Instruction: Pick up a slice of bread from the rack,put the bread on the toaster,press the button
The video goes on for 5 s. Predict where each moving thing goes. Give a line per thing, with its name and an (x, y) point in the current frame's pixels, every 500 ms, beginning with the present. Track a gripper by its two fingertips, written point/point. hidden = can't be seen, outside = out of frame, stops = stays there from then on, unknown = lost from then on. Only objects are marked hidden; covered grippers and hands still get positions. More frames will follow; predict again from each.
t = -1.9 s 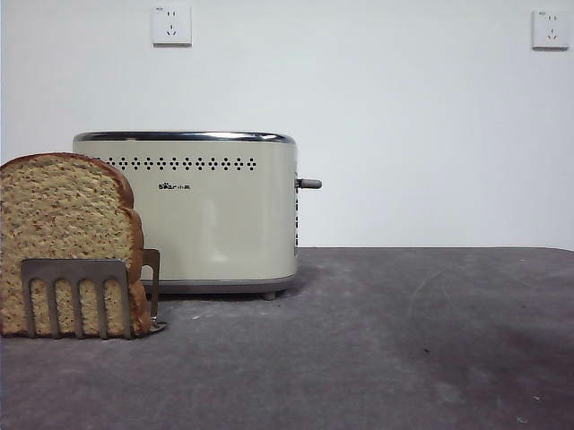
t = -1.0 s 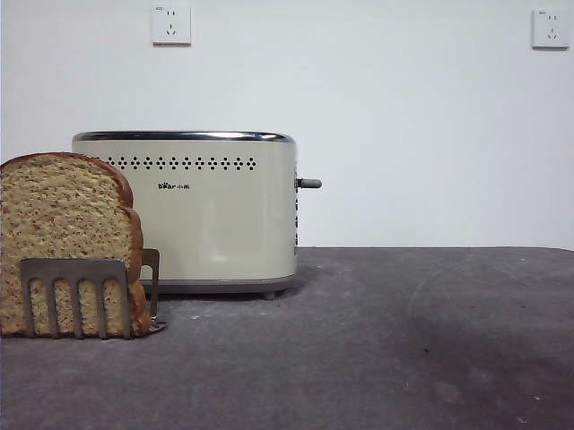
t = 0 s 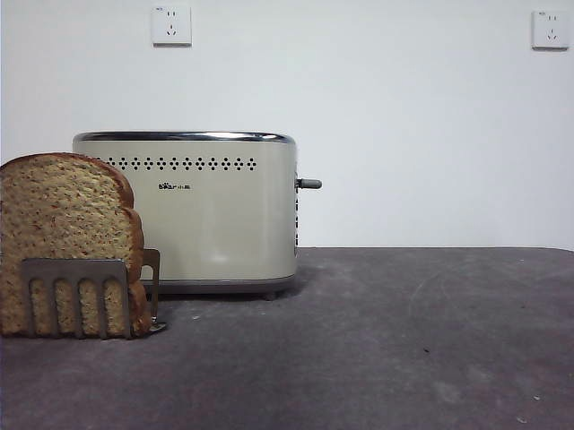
slice of bread: (69, 246) (69, 246) (69, 246) (69, 246) (69, 246) (70, 246) (72, 201) (117, 72) (165, 44) (175, 106) (186, 152)
left gripper: outside outside outside (43, 54)/(59, 59) (58, 129)/(75, 117) (64, 168)/(75, 158) (65, 141)/(72, 134) outside (170, 37)/(174, 33) (175, 62)/(180, 60) (196, 88)/(202, 85)

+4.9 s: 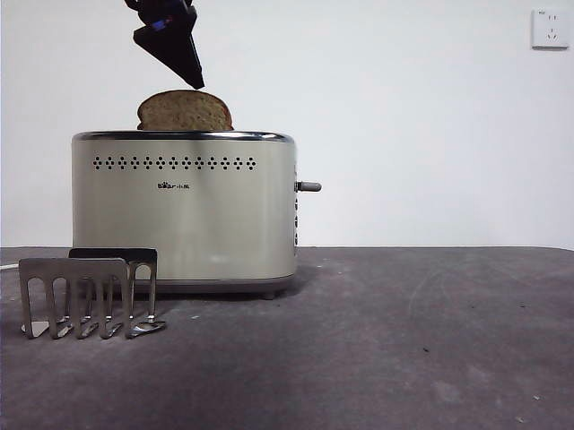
slice of bread: (186, 152) (188, 151) (188, 150) (188, 150) (189, 152) (189, 157) (189, 180) (189, 186) (188, 164) (187, 148) (187, 148)
gray toaster lever: (309, 186) (309, 186) (309, 186) (309, 186) (310, 188) (310, 192) (310, 216) (310, 223) (310, 200) (309, 184) (309, 184)
right gripper: outside (431, 5)/(432, 3) (335, 91)/(337, 88) (317, 143)/(319, 140) (311, 174)/(313, 172) (311, 185)/(313, 182) (311, 209)/(313, 206) (311, 216)/(313, 213) (330, 137)/(331, 135) (343, 82)/(344, 80) outside

